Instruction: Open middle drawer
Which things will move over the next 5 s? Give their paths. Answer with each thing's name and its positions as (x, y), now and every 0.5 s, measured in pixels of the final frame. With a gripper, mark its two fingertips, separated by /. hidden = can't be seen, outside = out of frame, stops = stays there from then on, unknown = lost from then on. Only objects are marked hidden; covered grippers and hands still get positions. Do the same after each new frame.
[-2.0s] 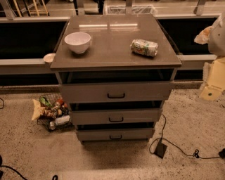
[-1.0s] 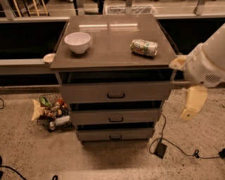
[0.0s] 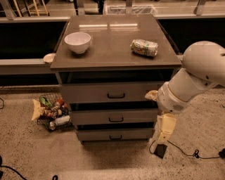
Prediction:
robot gripper: (145, 96)/(159, 143) (147, 105)/(158, 148) (147, 110)/(157, 151) (146, 113)/(156, 151) (146, 114)/(155, 151) (143, 111)/(154, 145) (141, 107)/(153, 139) (139, 105)/(149, 135) (138, 106)/(146, 133) (137, 107)/(142, 130) (136, 111)/(139, 126)

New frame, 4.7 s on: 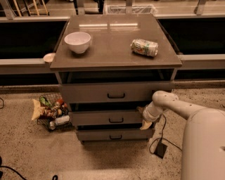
gray drawer with black handle: (116, 115) (116, 117) (116, 118) (116, 119) (116, 121) (116, 121) (116, 121) (116, 122) (116, 122) (116, 125) (116, 128)
robot gripper: (137, 108)/(140, 129) (136, 112)/(138, 124) (136, 114)/(138, 123) (136, 115)/(138, 124) (136, 118)/(138, 126) (136, 119)/(138, 127) (136, 119)/(138, 127) (135, 120)/(142, 138) (133, 120)/(144, 148) (134, 126)/(143, 148) (135, 132)/(141, 147)

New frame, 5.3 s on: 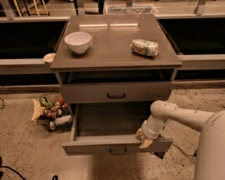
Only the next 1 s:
robot gripper: (136, 136)/(140, 147) (135, 140)/(139, 151) (135, 144)/(139, 155)

